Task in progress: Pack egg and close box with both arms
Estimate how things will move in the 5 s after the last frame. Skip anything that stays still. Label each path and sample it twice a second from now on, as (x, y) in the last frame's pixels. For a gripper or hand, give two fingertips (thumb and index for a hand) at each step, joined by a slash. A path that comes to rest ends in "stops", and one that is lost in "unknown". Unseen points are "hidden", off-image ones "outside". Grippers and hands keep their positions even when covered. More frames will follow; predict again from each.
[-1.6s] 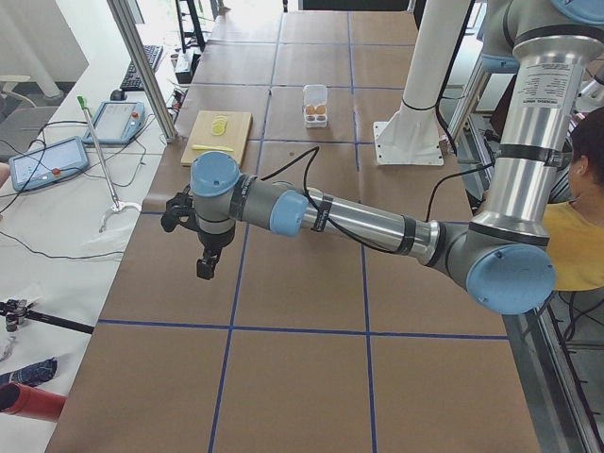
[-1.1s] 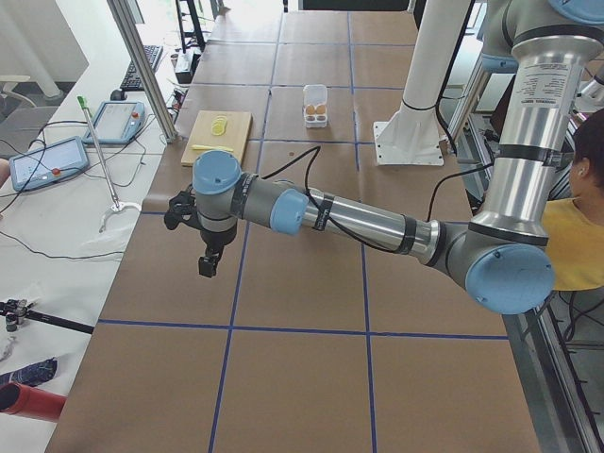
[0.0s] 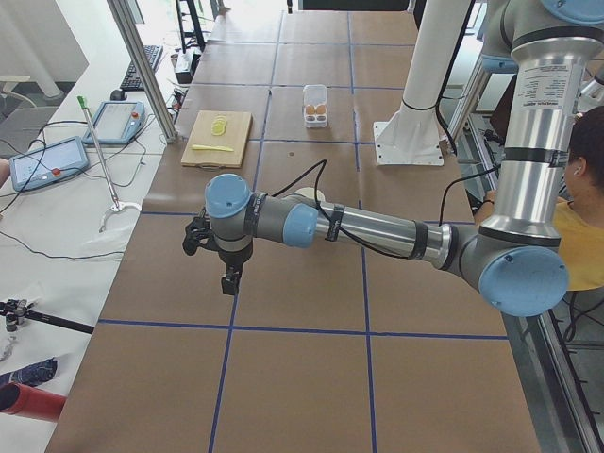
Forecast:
human hand on the left: (494, 193)/(490, 191) (504, 194)/(499, 190) (514, 195)/(508, 190) (521, 196)/(519, 193) (526, 197)/(530, 198) (532, 199)/(542, 203) (535, 199)/(549, 206) (537, 200)/(551, 206) (538, 201)/(554, 207) (541, 197)/(556, 203) (534, 191)/(542, 190)
robot's left gripper: (235, 290)/(245, 259) (245, 270)/(256, 241) (268, 222)/(280, 198) (296, 204)/(300, 184) (310, 196)/(311, 182) (314, 203)/(315, 191) (312, 204)/(313, 194) (310, 208)/(311, 198) stops

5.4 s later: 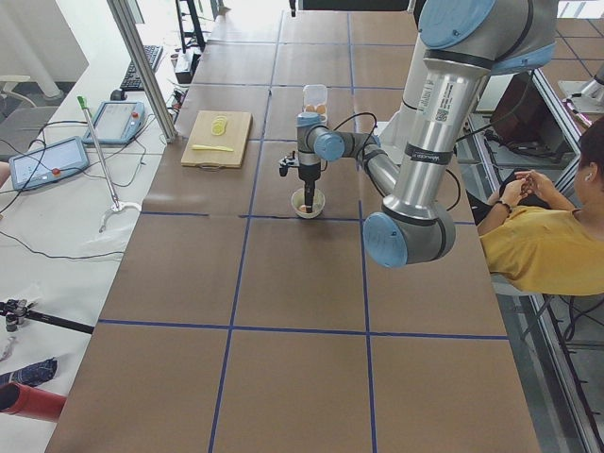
brown egg: (304, 208) (303, 206) (303, 205) (302, 204) (298, 199) (295, 194) (293, 183) (298, 152) (307, 127) (309, 115) (310, 107)
human hand on the right: (527, 180)/(516, 175) (525, 184)/(516, 177) (524, 188)/(516, 180) (522, 191)/(516, 183) (523, 190)/(519, 182) (525, 189)/(522, 182) (526, 188)/(523, 181) (525, 190)/(521, 182) stops
robot's left gripper: (310, 213)/(311, 204) (310, 214)/(311, 205) (309, 212)/(310, 206) (309, 209)/(310, 203) (308, 207)/(309, 200) (304, 203)/(305, 196) (298, 191)/(299, 184) (304, 157)/(306, 149) (313, 130)/(316, 123) (310, 116)/(316, 110) (311, 111)/(318, 106)

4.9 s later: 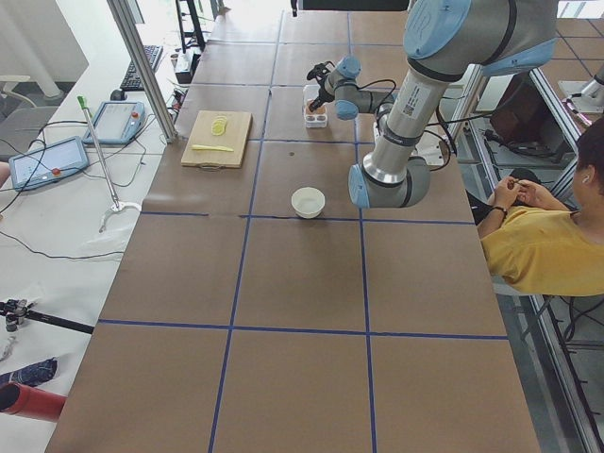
robot's left gripper: (312, 111)/(319, 106) (313, 112)/(320, 108) (315, 114)/(322, 109) (315, 115)/(322, 110) (313, 115)/(326, 105) (307, 112)/(320, 102) (281, 127)/(294, 116) (261, 150)/(275, 136) (253, 165)/(267, 150) (249, 175)/(262, 159) (243, 183)/(256, 167)
robot's right gripper: (298, 19)/(298, 13) (298, 19)/(299, 13) (298, 19)/(299, 13) (298, 19)/(299, 13) (298, 19)/(299, 13) (298, 22)/(298, 17) (295, 37)/(296, 31) (293, 47)/(295, 41) (294, 49)/(296, 43) (295, 53)/(297, 46) (299, 61)/(301, 55)

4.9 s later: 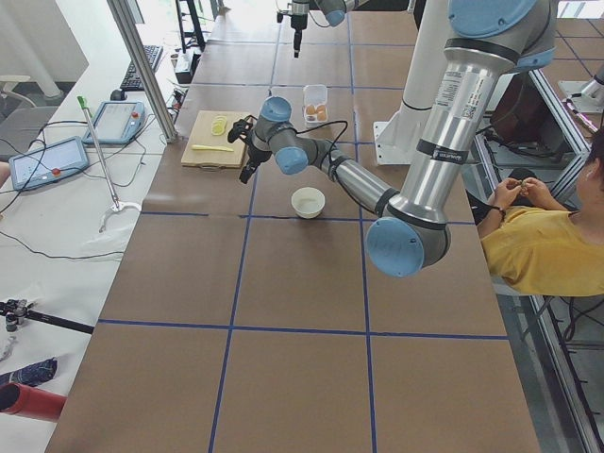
robot's left gripper: (244, 182)/(257, 166) (237, 190)/(251, 173) (237, 192)/(251, 175) (237, 193)/(251, 175) (236, 194)/(250, 176) (227, 214)/(244, 195) (209, 241)/(232, 222) (201, 266)/(225, 244) (231, 284)/(245, 255) (245, 303)/(257, 272) (249, 308)/(261, 277)
robot's right gripper: (298, 60)/(300, 54) (309, 75)/(310, 68) (318, 90)/(319, 82) (322, 105)/(324, 99) (320, 96)/(323, 91) (302, 66)/(307, 62) (292, 39)/(294, 34) (289, 15)/(289, 8) (294, 7)/(295, 0) (301, 7)/(301, 1) (300, 5)/outside

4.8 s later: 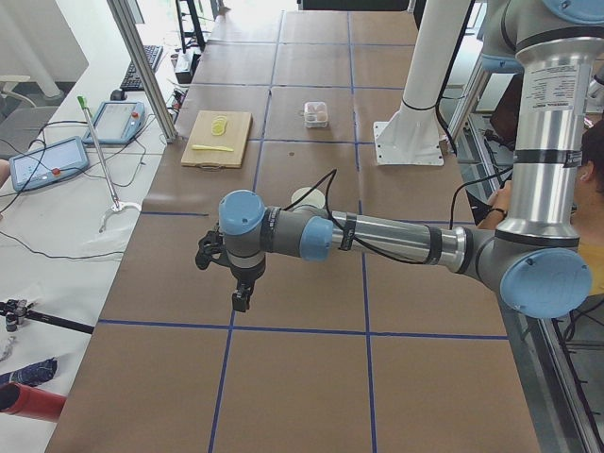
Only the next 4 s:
robot's left gripper: (246, 306)/(257, 275) (252, 305)/(264, 274) (247, 294)/(260, 263) (242, 289)/(256, 259) (241, 288)/(255, 259) (241, 286)/(255, 256) (238, 283)/(254, 254) (233, 272)/(251, 244) (234, 279)/(251, 251)

